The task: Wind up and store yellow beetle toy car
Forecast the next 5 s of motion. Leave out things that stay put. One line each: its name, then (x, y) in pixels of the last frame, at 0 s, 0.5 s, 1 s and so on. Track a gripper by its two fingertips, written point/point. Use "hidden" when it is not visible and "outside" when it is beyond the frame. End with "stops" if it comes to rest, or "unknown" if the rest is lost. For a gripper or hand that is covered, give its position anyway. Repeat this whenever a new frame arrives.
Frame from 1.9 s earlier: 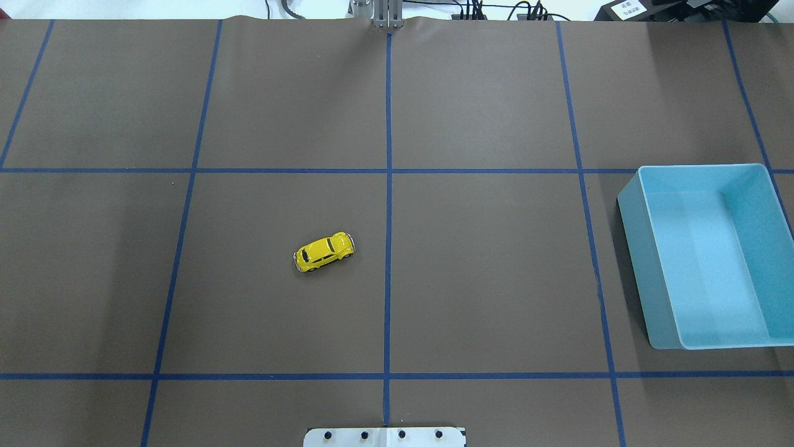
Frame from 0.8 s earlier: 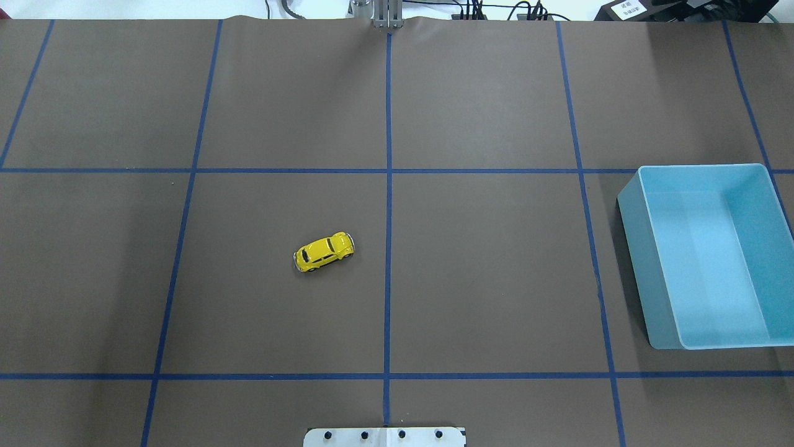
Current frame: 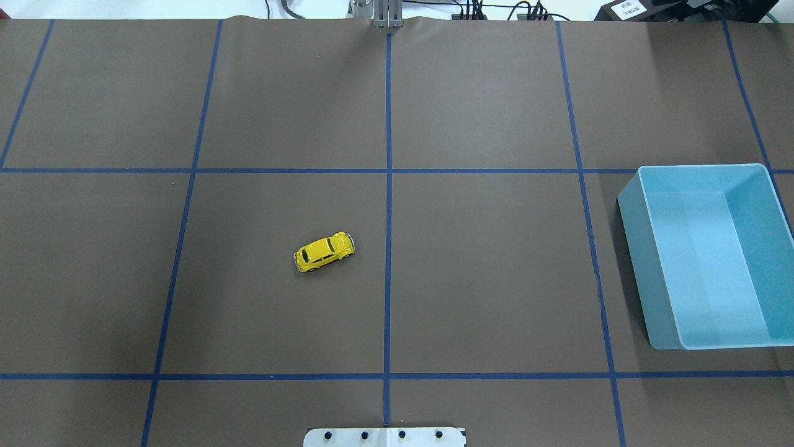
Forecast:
robot's left gripper: outside outside (19, 197)/(46, 229) (115, 212)/(133, 254) (202, 234)/(214, 283) (251, 244)/(255, 297) (295, 233)/(301, 285) (321, 217)/(332, 263) (321, 195)/(336, 237) (328, 196)/(343, 237) (335, 215)/(350, 256)

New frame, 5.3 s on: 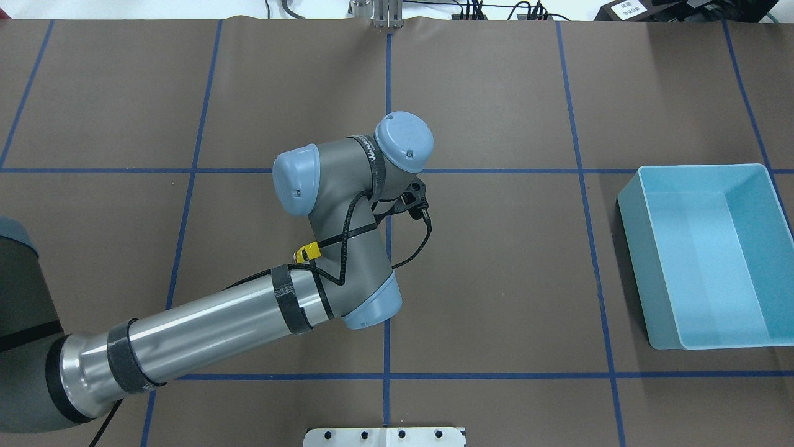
yellow beetle toy car: (324, 252) (324, 252) (324, 252) (324, 252) (324, 252) (326, 253) (317, 249) (275, 254) (244, 262) (227, 263) (209, 260)
robot's left gripper: (335, 220)/(349, 259) (331, 220)/(343, 255) (332, 221)/(344, 255) (333, 228)/(343, 256) (336, 235)/(345, 261) (343, 240)/(351, 262) (332, 234)/(336, 258) (288, 239)/(288, 266) (260, 247)/(259, 273) (239, 249)/(236, 274) (220, 244)/(217, 269)

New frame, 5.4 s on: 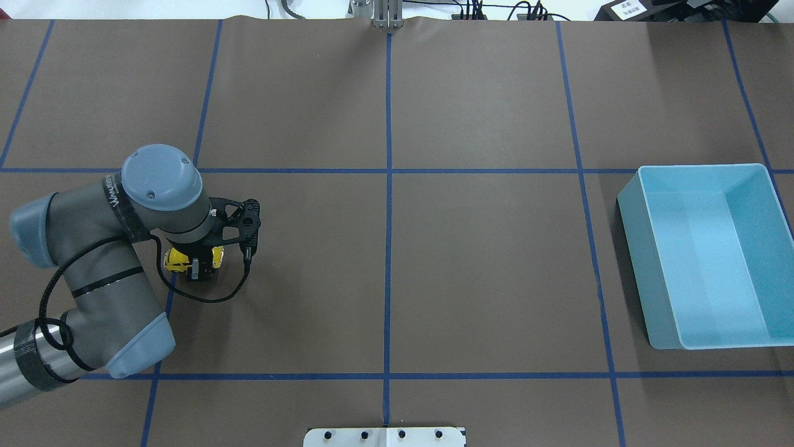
yellow beetle toy car: (195, 258) (190, 258) (187, 257) (183, 256) (171, 258) (158, 259) (149, 260) (141, 260) (132, 260) (122, 262) (111, 263)
robot's left gripper: (213, 244)/(210, 268) (209, 244)/(206, 268) (207, 242)/(204, 266) (200, 239)/(196, 263) (190, 243)/(187, 267) (179, 245)/(176, 269) (173, 244)/(169, 268) (163, 244)/(160, 269) (154, 246)/(150, 271) (143, 250)/(139, 274) (132, 251)/(128, 276)

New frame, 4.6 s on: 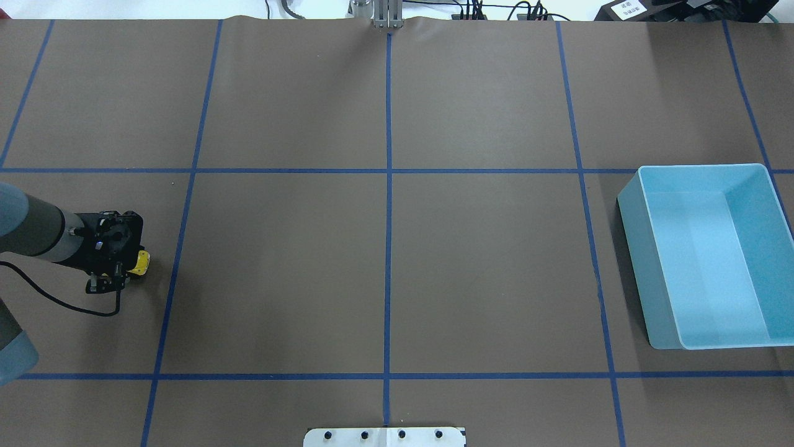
yellow beetle toy car: (120, 262) (109, 263) (101, 265) (156, 269) (279, 276) (426, 284) (573, 291) (603, 293) stops
robot's left gripper: (141, 250)/(137, 275) (130, 251)/(126, 276) (120, 253)/(116, 278) (120, 245)/(113, 281) (111, 229)/(104, 274) (98, 223)/(93, 269) (83, 217)/(88, 261) (37, 202)/(52, 243) outside outside outside

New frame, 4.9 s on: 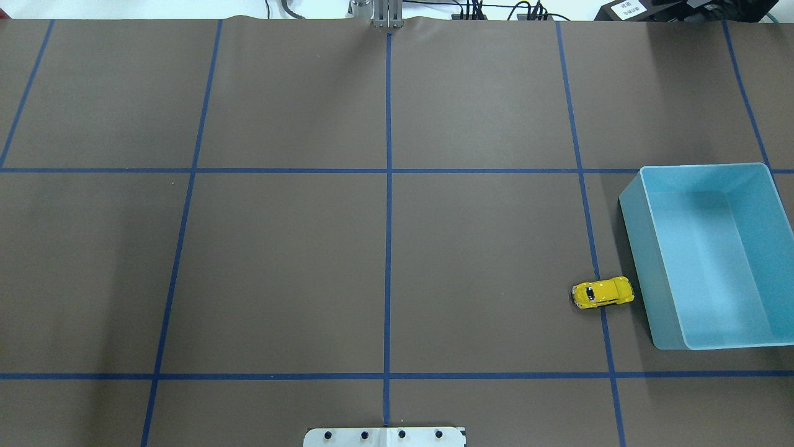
yellow beetle toy car: (603, 293) (603, 293) (603, 293) (603, 293) (603, 293) (603, 293) (603, 293) (603, 293) (603, 293) (605, 288) (611, 274)
robot's right gripper: outside outside (702, 210)/(699, 162) (641, 266)/(637, 217) (628, 307)/(621, 259) (623, 318)/(615, 270) (617, 315)/(609, 268) (604, 308)/(597, 262) (599, 313)/(592, 268) (594, 310)/(588, 274) (594, 293)/(592, 268)

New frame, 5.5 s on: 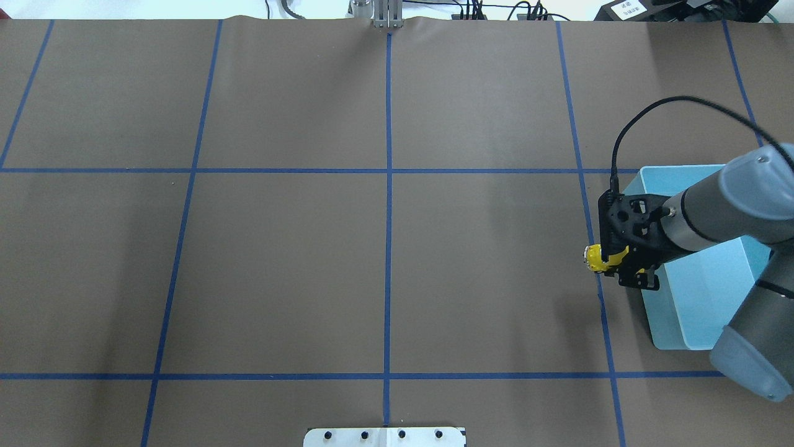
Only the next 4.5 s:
yellow beetle toy car: (617, 258) (692, 221) (739, 229) (722, 233) (701, 249) (702, 254) (693, 267) stops
robot's right gripper: (626, 250)/(624, 223) (705, 241)/(697, 213) (730, 244)/(720, 220) (698, 254)/(690, 231) (690, 266)/(683, 243) (691, 274)/(684, 250) (693, 284)/(681, 243) (734, 257)/(725, 208) outside outside

